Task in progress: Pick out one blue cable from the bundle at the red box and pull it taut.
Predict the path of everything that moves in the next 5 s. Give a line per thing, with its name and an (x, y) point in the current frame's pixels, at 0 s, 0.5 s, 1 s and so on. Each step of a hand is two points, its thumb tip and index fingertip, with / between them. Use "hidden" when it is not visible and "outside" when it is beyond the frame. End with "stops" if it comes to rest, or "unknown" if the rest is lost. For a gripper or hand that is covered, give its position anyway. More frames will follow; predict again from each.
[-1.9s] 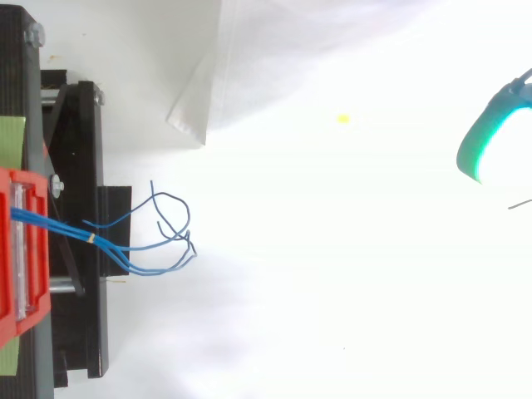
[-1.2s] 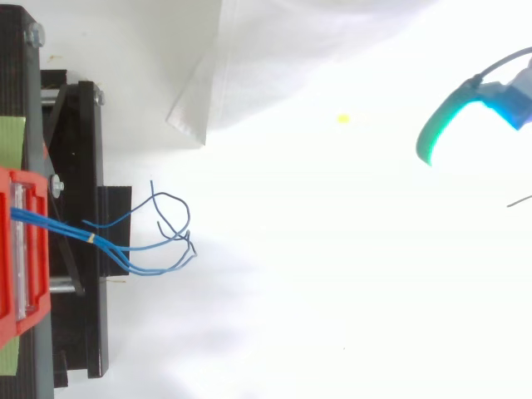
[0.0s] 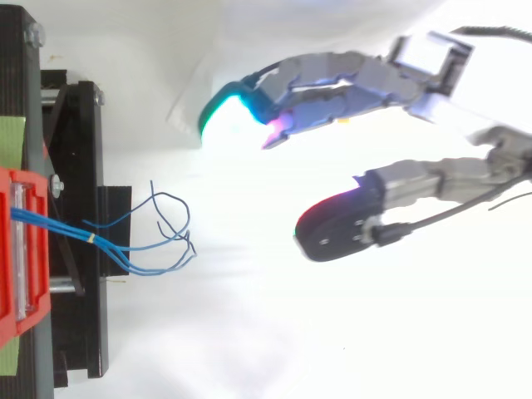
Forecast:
blue cable: (141, 248) (141, 248) (141, 248) (141, 248) (141, 248) (141, 249) (141, 251) (142, 252) (150, 243) (156, 237) (156, 248)
blue cable: (126, 262) (126, 262) (126, 262) (126, 262) (126, 262) (126, 262) (126, 263) (127, 263) (134, 261) (140, 256) (139, 261)
blue cable: (130, 270) (130, 270) (130, 270) (130, 270) (130, 270) (130, 271) (130, 271) (130, 273) (137, 265) (142, 266) (140, 274)
robot hand: (294, 236)/(215, 154) (251, 251)/(180, 177) (208, 267)/(144, 201) (165, 282)/(109, 224) (164, 288)/(96, 243) (164, 297)/(93, 259) (164, 306)/(90, 274) (162, 308)/(82, 276) (165, 293)/(86, 262) (157, 287)/(72, 258) (152, 300)/(71, 271)

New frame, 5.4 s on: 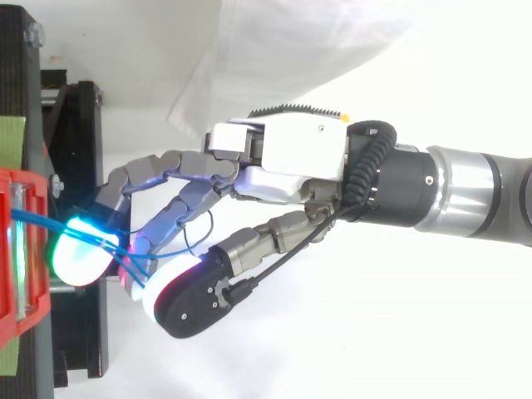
blue cable: (156, 256) (161, 259) (168, 256) (175, 245) (178, 241) (180, 237) (183, 234) (183, 218) (182, 220) stops
blue cable: (139, 265) (145, 264) (152, 257) (161, 242) (164, 240) (166, 237) (169, 235) (169, 220) stops
blue cable: (138, 280) (144, 277) (152, 268) (161, 252) (164, 248) (166, 244) (169, 240) (169, 224) (168, 226) stops
robot hand: (149, 311)/(70, 281) (155, 313)/(85, 285) (162, 311)/(104, 283) (173, 299)/(128, 273) (172, 292)/(134, 272) (171, 285)/(141, 272) (170, 278)/(147, 271) (169, 264)/(148, 255) (163, 263)/(143, 258) (159, 264)/(141, 261) (167, 274)/(143, 261)

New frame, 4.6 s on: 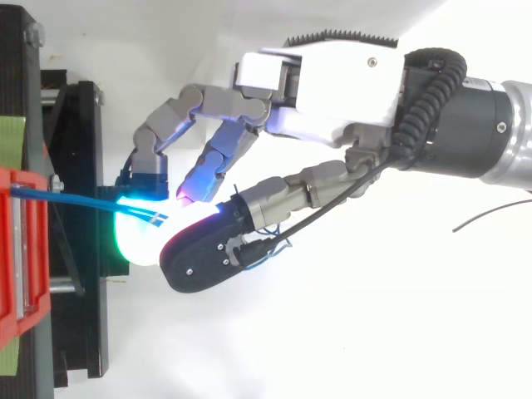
blue cable: (181, 223) (181, 224) (181, 223) (182, 222) (185, 221) (185, 218) (187, 213) stops
blue cable: (168, 224) (168, 224) (168, 224) (169, 223) (171, 222) (171, 219) (173, 217) stops
blue cable: (167, 229) (167, 229) (167, 228) (168, 227) (170, 226) (170, 224) (172, 220) (174, 218) (174, 218) (174, 223) (175, 229)
robot hand: (160, 264)/(141, 262) (169, 277)/(144, 260) (164, 262)/(143, 261) (166, 272)/(147, 261) (173, 284)/(158, 262) (168, 267)/(158, 262) (167, 265)/(161, 257) (177, 275)/(166, 252) (172, 260)/(163, 250) (169, 258)/(162, 249) (177, 273)/(166, 249)

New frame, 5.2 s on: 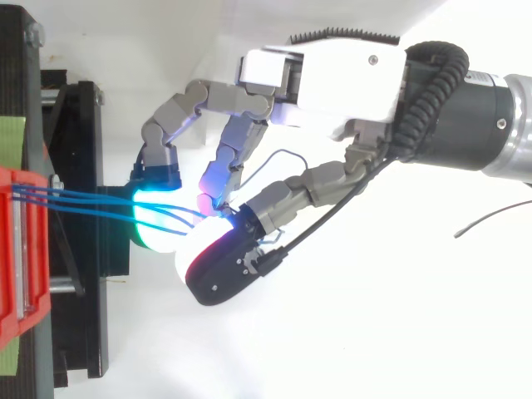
blue cable: (191, 212) (191, 218) (190, 224) (190, 228) (190, 227) (190, 226) (192, 226) (194, 223) (194, 220) (195, 219) (195, 212)
blue cable: (176, 216) (176, 221) (175, 226) (175, 229) (175, 229) (175, 229) (177, 232) (179, 224) stops
robot hand: (181, 278)/(168, 249) (182, 280)/(166, 249) (183, 281)/(163, 249) (183, 281)/(162, 249) (181, 276)/(165, 250) (179, 272)/(169, 250) (192, 280)/(178, 250) (189, 277)/(179, 251) (185, 273)/(179, 251) (199, 286)/(180, 251) (184, 265)/(177, 250)

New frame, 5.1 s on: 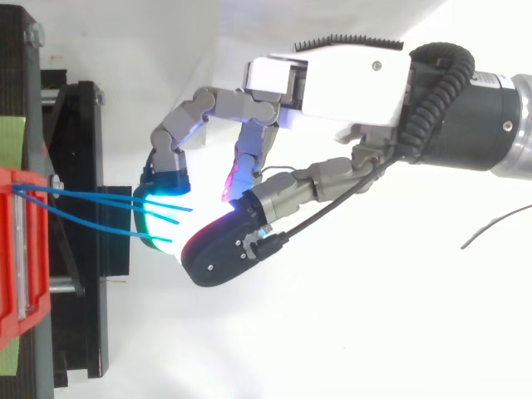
blue cable: (195, 210) (195, 204) (195, 210) (195, 212) (195, 211) (195, 204) (195, 194) (195, 189) (195, 189) (195, 191) (195, 204)
blue cable: (178, 223) (177, 219) (176, 224) (149, 241) (134, 242) (134, 237) (133, 237) (134, 237) (133, 237) (133, 239) (131, 246)
blue cable: (172, 241) (166, 249) (150, 242) (141, 247) (136, 247) (137, 246) (136, 246) (137, 245) (137, 244) (136, 246) (135, 253)
robot hand: (179, 259)/(176, 250) (170, 250)/(169, 244) (175, 262)/(175, 248) (185, 276)/(177, 249) (179, 262)/(176, 249) (173, 246)/(176, 243) (171, 232)/(177, 233) (173, 219)/(181, 221) (173, 211)/(183, 215) (170, 210)/(181, 215) (170, 225)/(178, 223)

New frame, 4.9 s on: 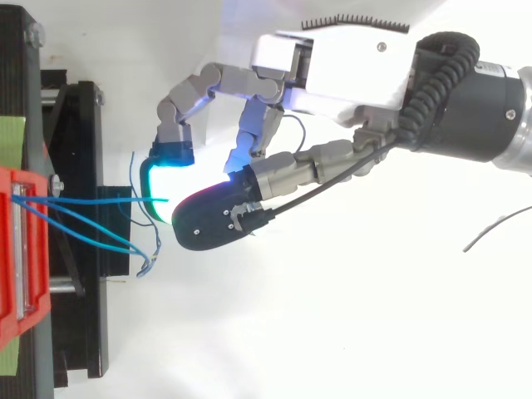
blue cable: (195, 202) (195, 211) (195, 212) (195, 212) (195, 212) (196, 214) (196, 244) (198, 240) (199, 235) (200, 231) (200, 230)
blue cable: (131, 245) (131, 249) (130, 251) (130, 251) (130, 252) (130, 253) (125, 274) (121, 283) stops
blue cable: (135, 253) (135, 255) (133, 258) (133, 259) (133, 260) (132, 260) (126, 285) (120, 295) stops
robot hand: (170, 224)/(179, 222) (173, 231)/(175, 228) (174, 234)/(174, 228) (174, 236)/(172, 228) (173, 234)/(171, 228) (178, 235)/(177, 233) (191, 261)/(185, 265) (193, 258)/(188, 262) (193, 251)/(187, 256) (195, 246)/(188, 253) (196, 245)/(190, 252)

